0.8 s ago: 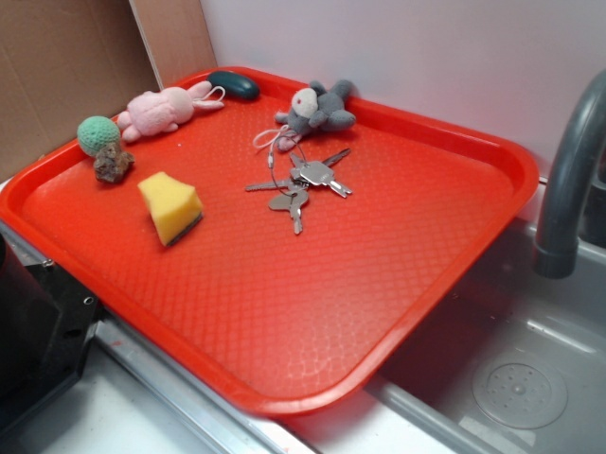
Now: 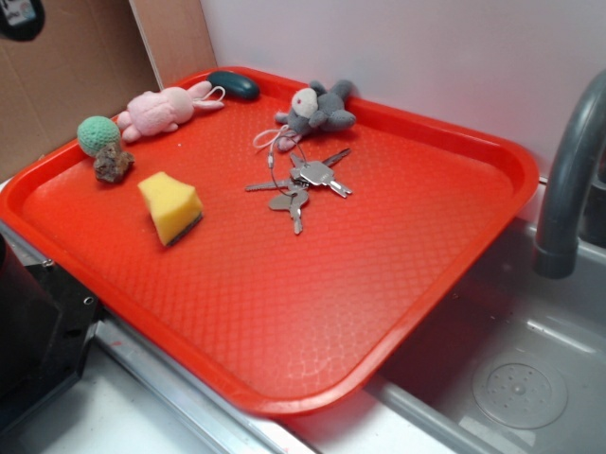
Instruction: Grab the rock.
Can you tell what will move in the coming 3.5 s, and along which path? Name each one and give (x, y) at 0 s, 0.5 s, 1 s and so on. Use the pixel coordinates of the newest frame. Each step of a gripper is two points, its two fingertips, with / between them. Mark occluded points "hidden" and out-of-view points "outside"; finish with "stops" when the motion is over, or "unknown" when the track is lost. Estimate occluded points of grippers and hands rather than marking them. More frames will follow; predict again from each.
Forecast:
brown rock: (113, 164) (113, 164) (113, 164) (113, 164) (112, 164) (112, 164) (98, 105) (85, 47)
robot's right gripper: outside/(31, 36) outside/(33, 37) outside/(52, 104) (34, 144)/(100, 135) (72, 150)/(135, 143) (85, 174)/(144, 169) (78, 134)/(119, 138) (92, 44)/(127, 51)

